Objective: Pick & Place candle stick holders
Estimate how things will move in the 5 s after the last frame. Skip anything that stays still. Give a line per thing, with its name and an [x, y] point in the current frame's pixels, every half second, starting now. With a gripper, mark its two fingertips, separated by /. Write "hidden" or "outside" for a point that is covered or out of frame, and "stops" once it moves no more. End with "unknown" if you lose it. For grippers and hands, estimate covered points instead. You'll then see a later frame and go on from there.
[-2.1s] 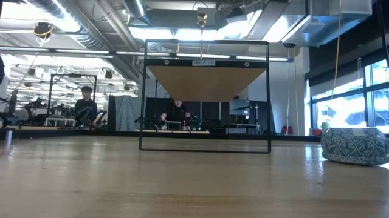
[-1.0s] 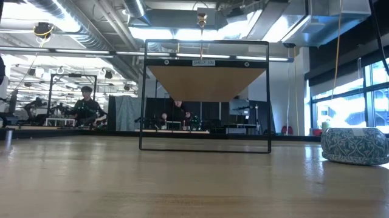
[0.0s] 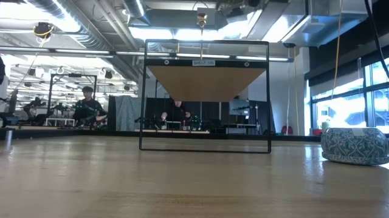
gold candlestick holder: hidden [202, 1] [192, 7] [182, 12] [176, 20] [172, 26] [173, 31] [172, 34] [174, 36] stops
robot's left gripper: outside outside outside outside [181, 13]/[181, 12] [177, 24]/[178, 24] [179, 34]/[180, 34] [178, 43]/[179, 43] [180, 48]/[181, 48] stops

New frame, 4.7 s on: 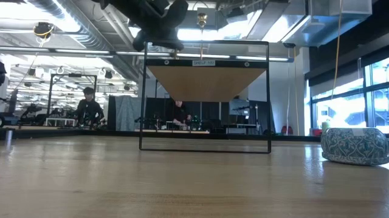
gold candlestick holder: [176, 38] [176, 38] [177, 38] [179, 38] [179, 36] [194, 29] [213, 26] [208, 30] [205, 31] stops
robot's left gripper: [182, 48]/[182, 48] [181, 48]/[182, 48] [182, 47]/[182, 47] [186, 49]/[187, 49] [185, 47]/[185, 47] [200, 24]/[200, 24] [219, 16]/[219, 15] [215, 35]/[216, 34] [212, 39]/[213, 39] stops

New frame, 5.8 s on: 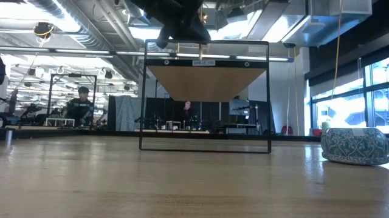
robot's left gripper: [207, 42]/[210, 40] [207, 42]/[211, 39] [205, 41]/[212, 34] [187, 33]/[194, 24] [162, 45]/[168, 41] [171, 60]/[171, 60] [173, 58]/[173, 58] [190, 68]/[190, 68] [194, 69]/[194, 69] [197, 73]/[197, 73] [201, 73]/[201, 73]
robot's right gripper: outside outside outside outside outside outside/[254, 4] [244, 16]/[248, 23] [239, 18]/[243, 25] stops

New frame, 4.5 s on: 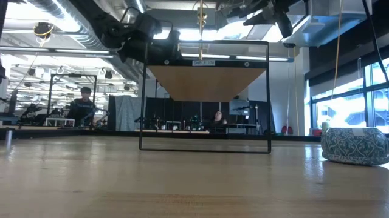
robot's left gripper: [197, 73]/[197, 73] [201, 73]/[201, 73] [200, 77]/[200, 77] [199, 77]/[199, 77] [189, 73]/[189, 73] [171, 69]/[171, 69] [156, 54]/[156, 54] [151, 32]/[151, 32] [125, 26]/[125, 25] [110, 33]/[110, 32] [105, 44]/[105, 44]
robot's right gripper: [240, 18]/[243, 25] [240, 18]/[243, 25] [240, 18]/[243, 25] [240, 18]/[243, 25] [240, 18]/[243, 25] [239, 12]/[242, 21] outside/[264, 3] outside outside/[370, 12] outside/[370, 103] [358, 106]/[350, 114]

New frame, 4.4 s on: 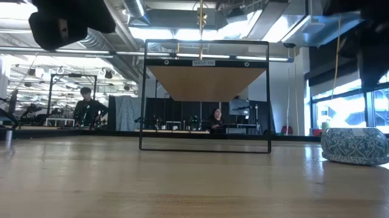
teal patterned holder: [356, 146] [356, 146] [356, 146] [356, 146] [356, 146] [359, 144] [333, 96] [270, 2] hidden hidden hidden
robot's left gripper: [111, 32]/[111, 32] [104, 44]/[104, 44] [109, 45]/[109, 45] [109, 45]/[109, 45] [105, 43]/[105, 43] [102, 42]/[102, 42] [106, 48]/[106, 48] [100, 17]/[100, 17] outside outside outside
robot's right gripper: outside/[367, 87] [367, 105]/[355, 113] [349, 114]/[357, 124] [342, 125]/[358, 134] [335, 151]/[357, 154] [341, 156]/[364, 158] [321, 121]/[343, 135] outside outside outside outside

